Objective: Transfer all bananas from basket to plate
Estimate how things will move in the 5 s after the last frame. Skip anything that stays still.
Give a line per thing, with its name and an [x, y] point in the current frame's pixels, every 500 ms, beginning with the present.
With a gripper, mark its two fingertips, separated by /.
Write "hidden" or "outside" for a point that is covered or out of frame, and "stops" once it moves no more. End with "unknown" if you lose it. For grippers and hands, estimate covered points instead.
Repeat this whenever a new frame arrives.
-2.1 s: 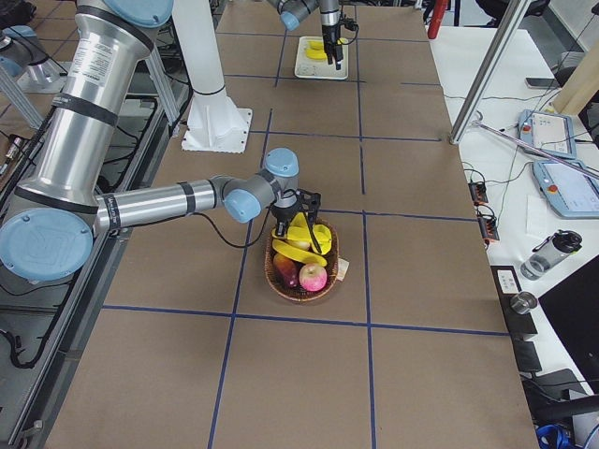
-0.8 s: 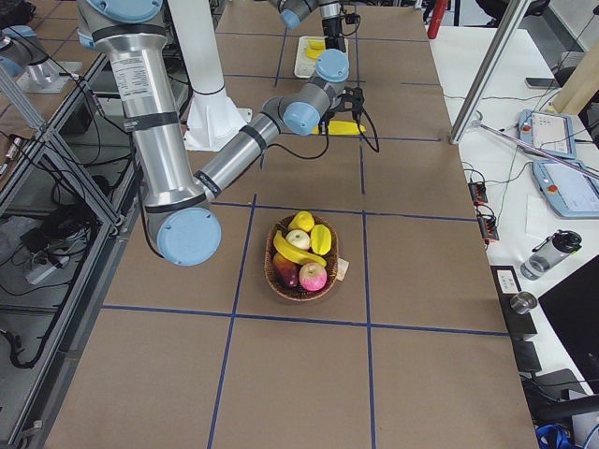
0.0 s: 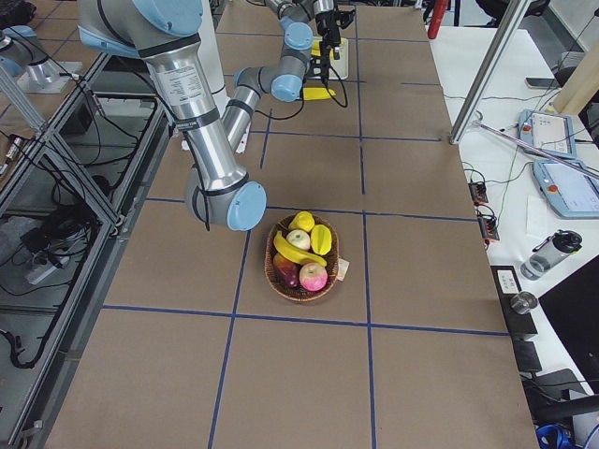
yellow banana: [314, 93] [311, 90] [309, 88] [309, 88] [309, 88] [309, 88] [310, 87] [318, 71] [320, 64] stops
robot's left gripper: [330, 67]/[338, 60] [318, 82]/[325, 75] [312, 89]/[319, 82] [312, 91]/[319, 85] [313, 93]/[317, 89] [314, 93]/[316, 91] [322, 93]/[324, 91] [330, 77]/[332, 78] [328, 61]/[330, 64] [330, 58]/[332, 61] [330, 55]/[332, 60]
robot's right gripper: [297, 91]/[297, 100] [292, 86]/[292, 95] [291, 86]/[292, 94] [291, 86]/[292, 94] [291, 86]/[292, 94] [291, 80]/[292, 97] [293, 74]/[294, 97] [301, 75]/[302, 98] [307, 77]/[307, 99] stops

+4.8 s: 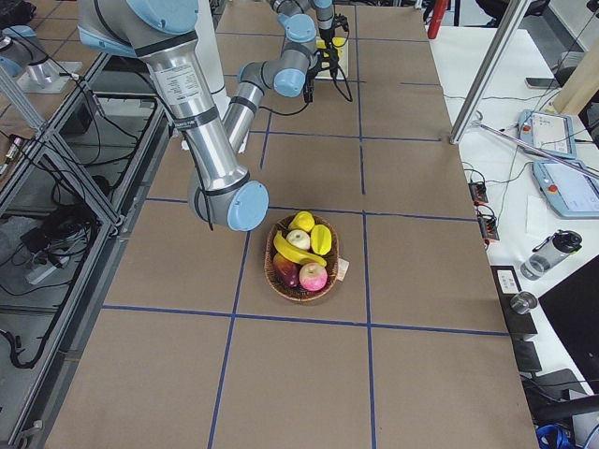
yellow banana: [297, 253] [297, 253] [297, 253] [297, 253] [297, 253] [297, 253] [297, 253] [299, 252] [303, 248] [307, 243] [320, 216]
robot's left gripper: [330, 56]/[332, 59] [331, 53]/[334, 61] [331, 57]/[337, 64] [332, 64]/[340, 69] [332, 67]/[341, 73] stops
robot's right gripper: [310, 78]/[310, 100] [311, 82]/[310, 104] [306, 109]/[303, 132] [291, 152]/[289, 175] [288, 196]/[283, 221] [285, 225]/[276, 250] [283, 232]/[274, 256] [283, 237]/[274, 261] [283, 242]/[278, 257] [286, 237]/[283, 248] [297, 212]/[293, 224]

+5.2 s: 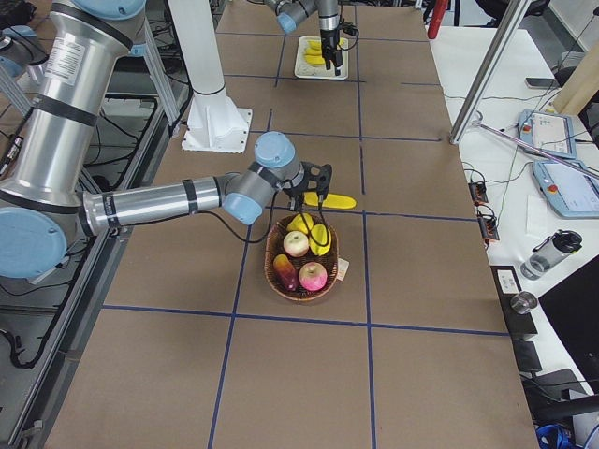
yellow banana: [328, 200] [330, 150] [328, 119] [322, 103] [316, 87] [317, 85] [321, 81] [325, 77] [326, 72] [327, 68] [327, 68]
robot's left gripper: [330, 70]/[338, 76] [331, 71]/[339, 74] [331, 74]/[341, 73] [328, 82]/[338, 79] [321, 90]/[331, 88] [323, 93]/[327, 92] [324, 93]/[327, 92] [333, 85]/[336, 85] [335, 68]/[337, 71] [331, 65]/[333, 68] [332, 64]/[335, 69]
robot's right gripper: [306, 191]/[304, 203] [315, 138]/[315, 149] [306, 103]/[306, 112] [300, 88]/[300, 98] [299, 85]/[299, 94] [300, 83]/[300, 92] [299, 74]/[300, 96] [303, 72]/[303, 94] [309, 77]/[308, 99] stops

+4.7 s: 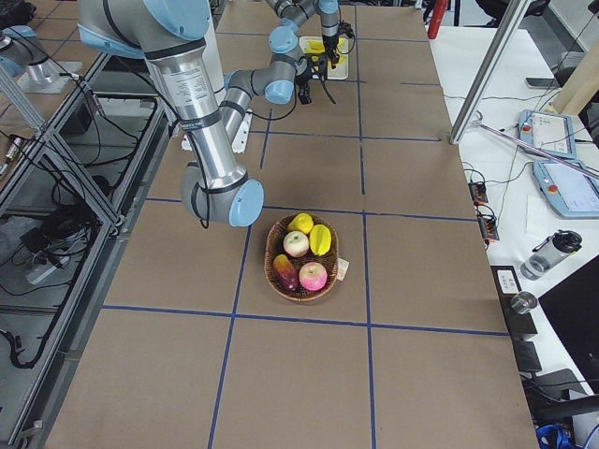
robot's left gripper: [331, 65]/[334, 68] [331, 62]/[335, 69] [336, 46]/[341, 56] [347, 15]/[348, 25] outside/[347, 3] outside outside/[329, 1] outside/[330, 2] outside outside outside
robot's right gripper: [310, 79]/[309, 101] [311, 81]/[311, 103] [327, 100]/[327, 121] [346, 144]/[353, 165] [357, 208]/[372, 234] [328, 251]/[337, 285] [318, 290]/[324, 325] [321, 303]/[327, 338] [322, 303]/[329, 339] [322, 303]/[327, 338] [319, 304]/[324, 339]

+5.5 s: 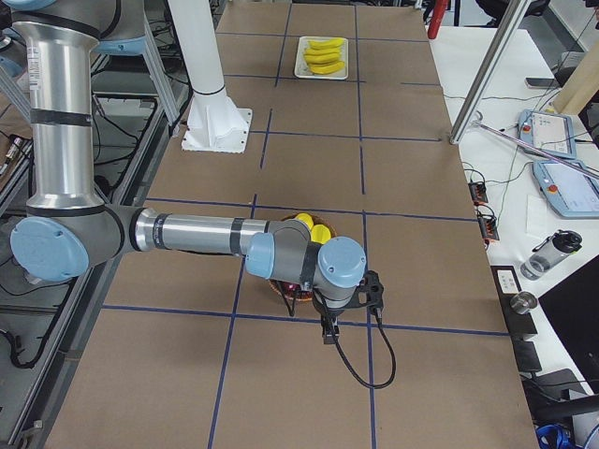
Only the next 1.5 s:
robot's right gripper: [321, 300]/[325, 335] [329, 286]/[330, 321] [331, 283]/[328, 318] [331, 281]/[328, 316]

